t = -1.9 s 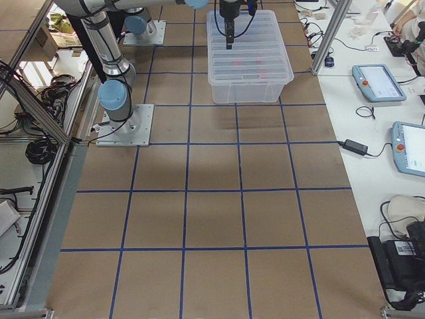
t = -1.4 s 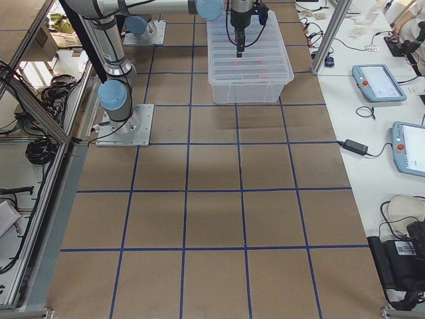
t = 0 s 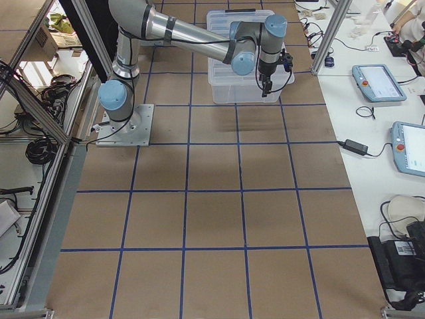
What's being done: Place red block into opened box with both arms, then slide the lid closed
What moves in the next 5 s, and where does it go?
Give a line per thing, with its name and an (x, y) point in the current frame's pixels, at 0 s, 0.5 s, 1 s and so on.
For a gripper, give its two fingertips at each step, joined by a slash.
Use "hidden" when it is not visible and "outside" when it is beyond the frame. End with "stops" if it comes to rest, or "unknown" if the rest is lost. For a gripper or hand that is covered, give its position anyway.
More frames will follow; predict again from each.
clear plastic box lid: (246, 45) (248, 51) (249, 57) (250, 64) (250, 71) stops
robot's left gripper: outside outside/(229, 6) (230, 9)/(229, 15) (230, 13)/(230, 19) (230, 17)/(229, 20) (232, 14)/(232, 16) (239, 2)/(239, 4) outside outside (239, 14)/(239, 16) (234, 26)/(233, 28)
robot's right gripper: (261, 82)/(264, 96) (262, 88)/(265, 103) (264, 95)/(267, 110) (264, 104)/(267, 119) (264, 114)/(266, 130) (264, 116)/(265, 133) (265, 115)/(267, 132) (265, 91)/(268, 107) (248, 50)/(249, 65) (241, 40)/(241, 54) (238, 40)/(238, 55)

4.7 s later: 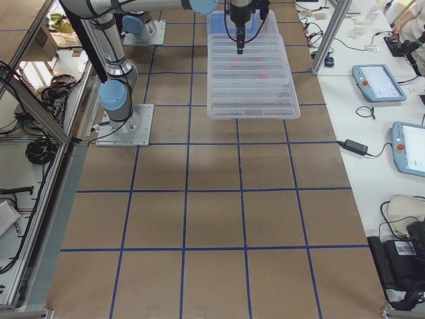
robot's left gripper: (237, 20)/(236, 23) (232, 30)/(232, 32) (231, 37)/(231, 39) (229, 40)/(229, 43) (228, 42)/(228, 45) (229, 38)/(229, 44) (235, 22)/(235, 30) outside/(237, 4) outside outside outside
robot's right gripper: (240, 39)/(240, 53) (237, 41)/(238, 55) (237, 41)/(238, 55) (237, 41)/(238, 55) (237, 41)/(238, 55) (238, 41)/(238, 55) (238, 41)/(238, 55) (238, 41)/(239, 55) (238, 41)/(239, 55) (242, 46)/(244, 60) (250, 86)/(253, 102)

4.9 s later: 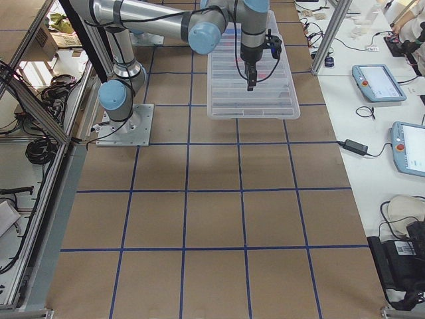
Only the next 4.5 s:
clear plastic box lid: (250, 74) (250, 74) (250, 74) (249, 66) (248, 56) (246, 45) stops
robot's right gripper: (248, 73)/(250, 89) (255, 113)/(259, 131) (256, 124)/(261, 141) (258, 110)/(263, 127) (257, 97)/(263, 113) (256, 85)/(261, 99) (259, 80)/(264, 94) (250, 57)/(254, 71) (237, 37)/(237, 51) (236, 36)/(236, 49)

